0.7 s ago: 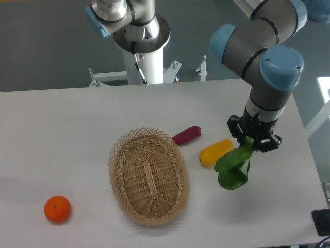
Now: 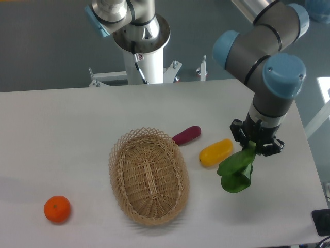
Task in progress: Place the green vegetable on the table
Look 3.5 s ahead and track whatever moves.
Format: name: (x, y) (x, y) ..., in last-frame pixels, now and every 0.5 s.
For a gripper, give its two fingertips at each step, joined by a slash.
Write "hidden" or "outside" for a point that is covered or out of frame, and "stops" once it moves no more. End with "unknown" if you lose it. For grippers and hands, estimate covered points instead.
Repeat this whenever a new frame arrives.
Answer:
green leafy bok choy: (238, 168) (235, 182) (231, 195) (227, 201) (223, 205) stops
gripper: (248, 156)/(242, 153) (249, 169)/(243, 166) (241, 180)/(236, 177) (236, 190)/(227, 186) (245, 193)/(218, 181) (253, 186)/(224, 174) (256, 173)/(228, 158) (265, 166)/(239, 147)

